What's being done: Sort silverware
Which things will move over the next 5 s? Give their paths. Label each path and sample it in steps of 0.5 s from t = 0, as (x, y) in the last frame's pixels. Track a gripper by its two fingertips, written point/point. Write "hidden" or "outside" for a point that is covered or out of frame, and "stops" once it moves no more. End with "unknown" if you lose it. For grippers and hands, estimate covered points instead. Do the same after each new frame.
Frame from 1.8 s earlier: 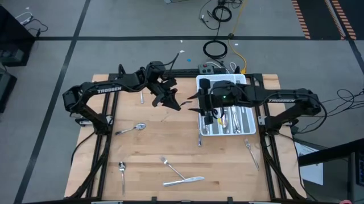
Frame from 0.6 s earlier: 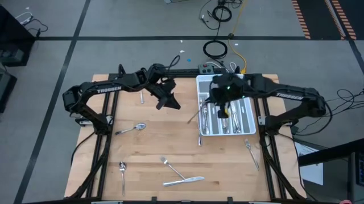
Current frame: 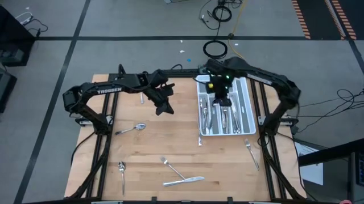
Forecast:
metal spoon: (212, 114) (207, 113) (205, 113) (205, 115) (205, 115) hidden hidden (205, 115) stops
robot's left gripper: (173, 112)/(173, 113) (173, 114)/(173, 115) (172, 115)/(172, 116) (172, 112)/(172, 114) (171, 106)/(172, 108) (165, 110)/(166, 112) (149, 108)/(150, 110) (138, 108)/(139, 110) stops
robot's right gripper: (215, 102)/(215, 102) (207, 99)/(207, 99) (205, 104)/(205, 104) (205, 102)/(204, 100) (206, 97)/(205, 92) (209, 116)/(204, 110) (195, 137)/(190, 133) (200, 143)/(195, 140) (203, 142)/(199, 140) (191, 143)/(190, 143) (172, 139)/(172, 139)

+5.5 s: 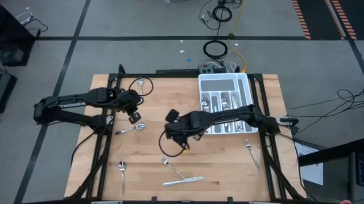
metal table knife: hidden hidden hidden (242, 114) (238, 111) stops
robot's left gripper: (137, 107)/(138, 108) (138, 104)/(139, 106) (141, 103)/(142, 105) (141, 101)/(142, 102) (142, 98)/(143, 100) (142, 97)/(143, 99) (142, 96)/(144, 98) (142, 97)/(144, 98) (143, 99)/(144, 100) stops
robot's right gripper: (182, 123)/(182, 123) (205, 120)/(205, 120) (237, 117)/(237, 117) (241, 115)/(241, 115) (241, 123)/(241, 123) (242, 125)/(242, 125) (241, 125)/(239, 124) (237, 122)/(235, 119) (238, 144)/(241, 141) (248, 159)/(255, 155) (249, 157)/(255, 153)

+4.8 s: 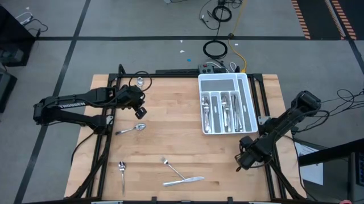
metal fork: (252, 154) (250, 155) (247, 160) (227, 147) (224, 111) (225, 112) stops
robot's left gripper: (144, 100)/(145, 102) (144, 100)/(145, 102) (144, 100)/(145, 101) (145, 99)/(146, 101) (145, 99)/(147, 100) (145, 99)/(147, 100) (145, 99)/(147, 100) (137, 106)/(138, 108) (132, 124)/(133, 126) (134, 127)/(135, 129) (135, 130)/(136, 132)
robot's right gripper: (247, 158)/(254, 155) (248, 158)/(251, 156) (244, 161)/(244, 161) (228, 148)/(228, 148) (226, 112)/(226, 112) (226, 105)/(226, 105) (224, 109)/(225, 109) (215, 109)/(221, 107) (213, 98)/(218, 94) (213, 94)/(218, 90) (214, 94)/(218, 88)

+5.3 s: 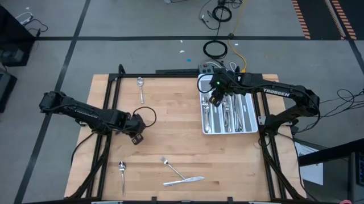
robot's left gripper: (137, 131)/(138, 133) (133, 127)/(134, 129) (134, 130)/(135, 132) (139, 134)/(140, 135) (142, 135)/(143, 137) (153, 129)/(154, 131) (155, 134)/(155, 135) (159, 148)/(157, 150) (138, 124)/(139, 132) (130, 123)/(133, 131) (132, 126)/(135, 133)

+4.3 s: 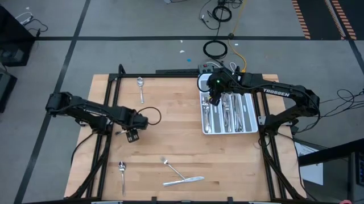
metal spoon: (131, 129) (131, 129) (138, 125) (156, 115) (171, 107) (177, 102) (181, 100) (185, 100) hidden hidden (205, 109)
robot's left gripper: (131, 124)/(133, 132) (131, 125)/(135, 132) (135, 128)/(135, 128) (157, 123)/(157, 123) (173, 104)/(173, 104) (179, 99)/(179, 99) (185, 100)/(185, 100) (188, 100)/(188, 100) (188, 101)/(188, 104) (187, 99)/(187, 102) (185, 94)/(186, 97)
robot's right gripper: (209, 91)/(212, 84) (209, 91)/(212, 84) (209, 91)/(212, 84) (201, 95)/(203, 88) (187, 93)/(187, 85) (184, 98)/(183, 89) (183, 97)/(182, 89) (181, 94)/(181, 94) (197, 80)/(197, 80) (202, 95)/(202, 95) (204, 102)/(204, 102)

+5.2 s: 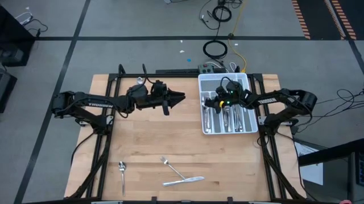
metal fork: (172, 168) (172, 168) (172, 168) (172, 168) (172, 168) (172, 168) (173, 167) (174, 162) (175, 157) (181, 119) (186, 82)
robot's left gripper: (185, 94)/(186, 97) (185, 94)/(186, 97) (183, 99)/(184, 102) (171, 138)/(169, 142) (174, 153)/(172, 158) (173, 159)/(170, 164) (173, 163)/(170, 167) (172, 165)/(170, 168) (174, 159)/(174, 159) (182, 114)/(182, 115) (184, 84)/(184, 85)
robot's right gripper: (205, 104)/(205, 104) (204, 105)/(205, 104) (202, 103)/(204, 99) (205, 96)/(208, 90) (205, 96)/(209, 91) (206, 98)/(209, 93) (206, 98)/(209, 93) (207, 99)/(210, 94) (206, 98)/(209, 93) (206, 87)/(209, 83) (205, 79)/(207, 77)

